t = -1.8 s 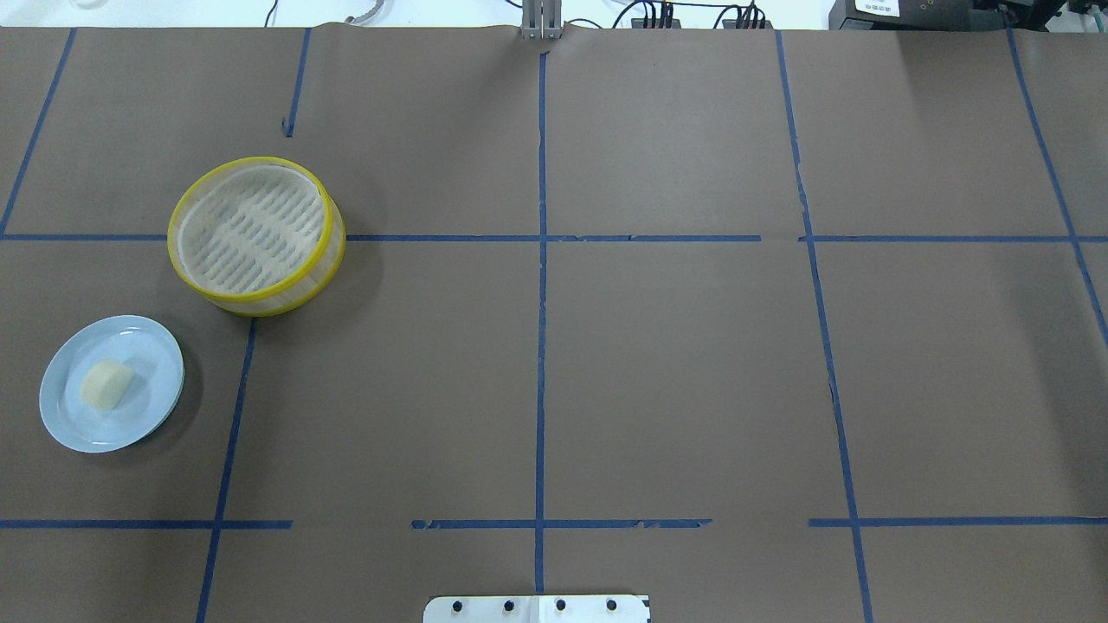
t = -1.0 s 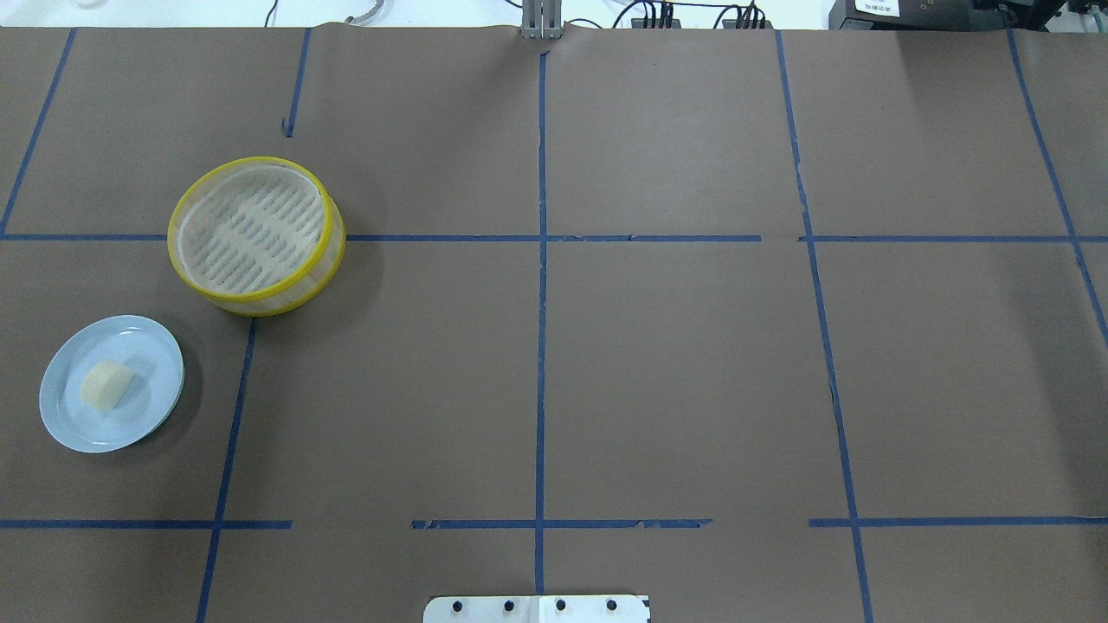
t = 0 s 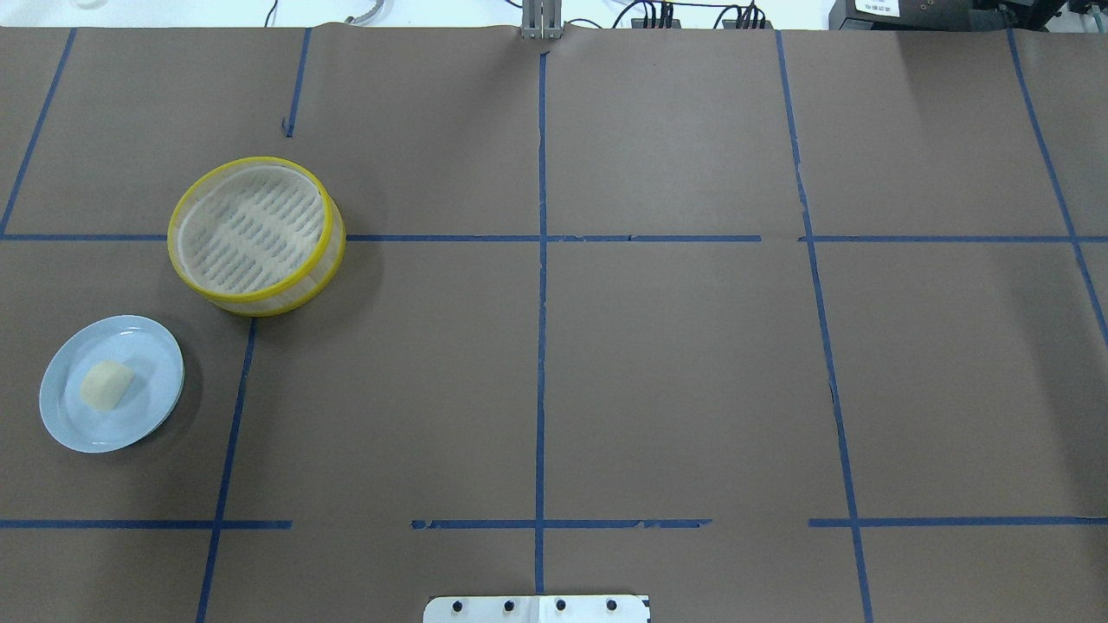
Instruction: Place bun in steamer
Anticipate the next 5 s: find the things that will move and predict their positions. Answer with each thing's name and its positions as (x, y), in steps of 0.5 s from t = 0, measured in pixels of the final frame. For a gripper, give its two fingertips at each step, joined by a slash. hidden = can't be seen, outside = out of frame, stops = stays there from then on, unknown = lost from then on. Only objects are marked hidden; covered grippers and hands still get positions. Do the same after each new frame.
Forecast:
white bun: (107, 384) (107, 384) (107, 384) (107, 384) (107, 384) (107, 384) (107, 384) (107, 384) (107, 384) (112, 379) (120, 320)
robot's left gripper: outside (9, 312)/(68, 322) (39, 351)/(101, 362) (48, 362)/(111, 373) (53, 365)/(116, 377) (59, 373)/(120, 385) (72, 377)/(127, 389) (84, 381)/(130, 391) (94, 384)/(127, 391) (107, 382)/(125, 386) (120, 337)/(136, 340)

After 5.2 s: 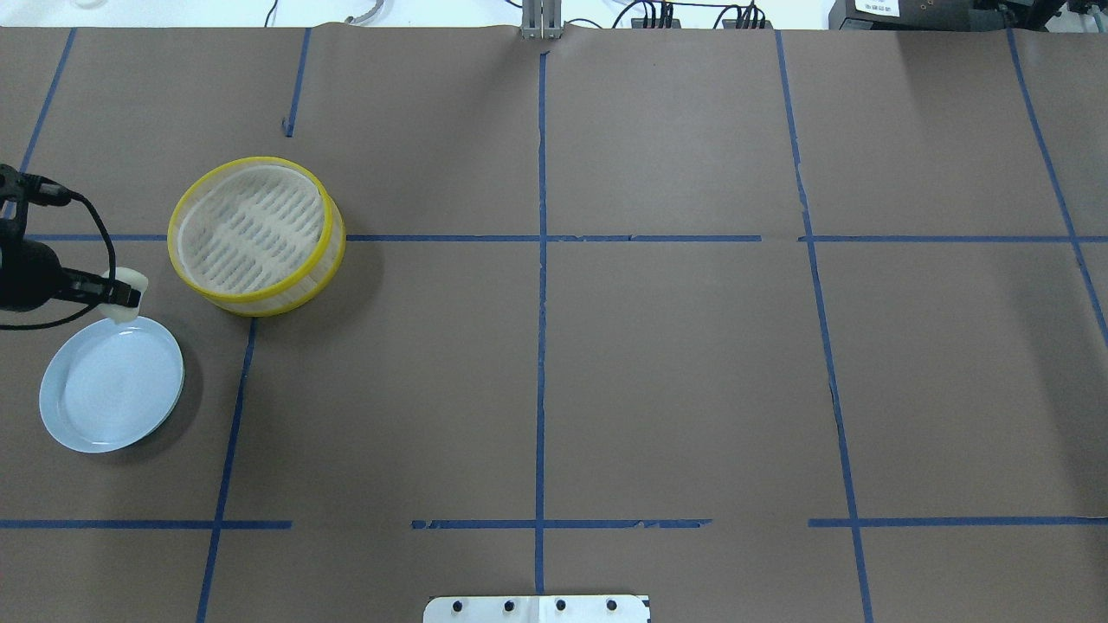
white bun: (123, 294) (184, 221) (250, 205) (253, 224) (252, 232) stops
robot's left gripper: (121, 297)/(138, 299) (192, 198)/(208, 198) (249, 219)/(266, 219) (247, 231)/(268, 229) (241, 237)/(264, 235) (223, 242)/(267, 238) (190, 236)/(252, 234) (40, 212)/(107, 221) outside outside outside

